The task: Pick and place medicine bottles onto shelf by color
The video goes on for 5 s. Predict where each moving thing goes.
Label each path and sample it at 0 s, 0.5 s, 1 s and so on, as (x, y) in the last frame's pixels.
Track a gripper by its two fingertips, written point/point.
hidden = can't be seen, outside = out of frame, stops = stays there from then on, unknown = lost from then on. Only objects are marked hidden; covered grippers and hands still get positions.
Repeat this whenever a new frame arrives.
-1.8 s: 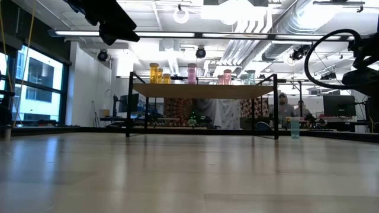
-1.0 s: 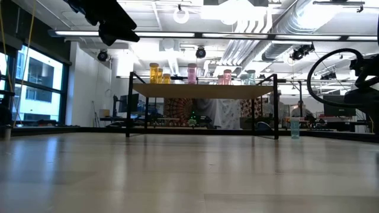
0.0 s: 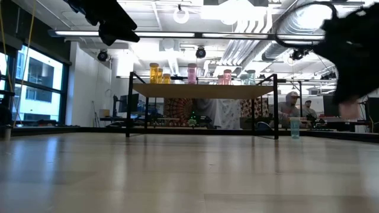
pink medicine bottle: (349, 105) (288, 77) (263, 61) (245, 42) (239, 37) (234, 54) (230, 72) (230, 73) (227, 74) stops
robot's right gripper: (338, 106)/(346, 105) (282, 79)/(288, 79) (255, 61)/(260, 61) (238, 41)/(241, 43) (234, 33)/(237, 35) (228, 59)/(231, 61) (224, 73)/(227, 74) (224, 74)/(227, 76) (223, 78)/(226, 79) stops

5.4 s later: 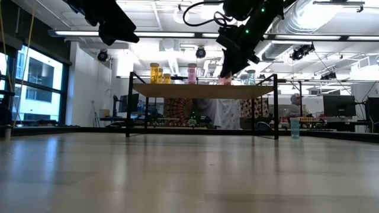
robot's right gripper: (223, 78)/(226, 79) (223, 80)/(227, 81) (223, 79)/(227, 80) (223, 79)/(227, 80) (223, 79)/(227, 80) (219, 75)/(226, 77) (220, 55)/(226, 56) (247, 49)/(254, 48) (278, 61)/(288, 60) (286, 82)/(296, 84) (292, 93)/(303, 96)

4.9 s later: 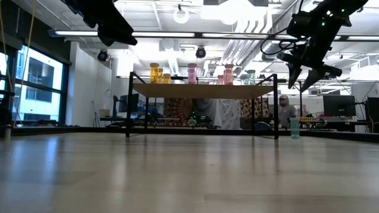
teal medicine bottle: (295, 128) (295, 128) (295, 128) (295, 128) (295, 128) (297, 128) (301, 126) (301, 118) (288, 97) (276, 77) (264, 61)
robot's right gripper: (289, 89)/(300, 92) (294, 108)/(306, 111) (289, 108)/(301, 111) (288, 112)/(300, 115) (289, 118)/(301, 120) (289, 121)/(301, 123) (294, 122)/(301, 123) (299, 113)/(307, 114) (294, 77)/(301, 78) (277, 47)/(283, 50) (260, 56)/(265, 59)

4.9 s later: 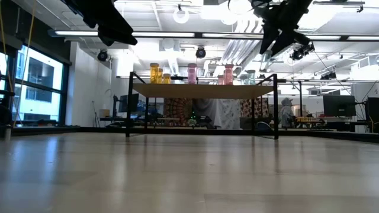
teal medicine bottle: (265, 60) (261, 64) (258, 70) (259, 73) stops
robot's left gripper: (136, 44)/(132, 35) (136, 44)/(132, 35) (136, 44)/(132, 35) (136, 44)/(132, 35) (136, 44)/(132, 35) (136, 44)/(132, 35) (136, 44)/(132, 35) (136, 44)/(132, 35) (136, 44)/(131, 35) (120, 25)/(109, 13) (88, 20)/(72, 7)
robot's right gripper: (262, 55)/(267, 58) (257, 60)/(262, 62) (253, 68)/(258, 70) (254, 69)/(259, 71) (253, 69)/(258, 71) (252, 69)/(259, 71) (252, 68)/(259, 70) (250, 55)/(257, 57) (261, 47)/(267, 48) (274, 52)/(279, 54) (278, 45)/(279, 51)

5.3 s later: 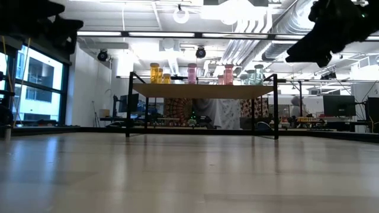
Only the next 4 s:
robot's left gripper: (82, 24)/(65, 10) (81, 31)/(63, 20) (88, 40)/(72, 30) stops
robot's right gripper: (287, 53)/(286, 60) (295, 51)/(292, 58) (296, 55)/(294, 61) (294, 57)/(293, 64) stops

